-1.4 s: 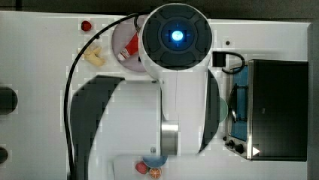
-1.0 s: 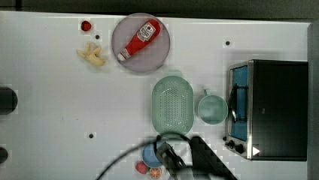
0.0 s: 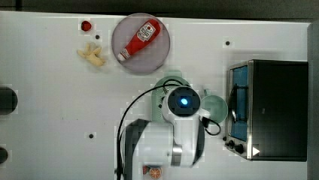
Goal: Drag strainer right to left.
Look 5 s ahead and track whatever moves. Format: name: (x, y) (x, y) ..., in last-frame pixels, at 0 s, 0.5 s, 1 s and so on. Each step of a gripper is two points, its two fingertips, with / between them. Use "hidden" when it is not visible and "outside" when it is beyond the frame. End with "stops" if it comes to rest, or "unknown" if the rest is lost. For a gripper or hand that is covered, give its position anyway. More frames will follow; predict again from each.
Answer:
green oval strainer: (172, 106) (172, 106) (170, 107) (170, 107) (158, 109) (130, 114) (112, 113) (98, 110) (86, 108) (73, 108) (66, 109)
gripper: (178, 130)/(168, 108) (171, 112)/(166, 91) (160, 116)/(157, 97) (158, 115)/(156, 95) (143, 117)/(142, 97) (112, 123)/(112, 103) (96, 119)/(95, 98) (88, 114)/(88, 95) (77, 112)/(78, 92) (58, 114)/(59, 93) (52, 114)/(52, 94)

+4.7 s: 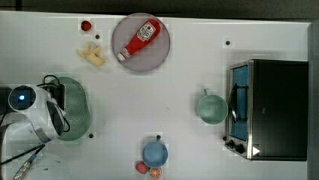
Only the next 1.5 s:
gripper: (53, 116)/(54, 96) (56, 116)/(55, 96) (78, 108)/(73, 87) (142, 79)/(126, 49)

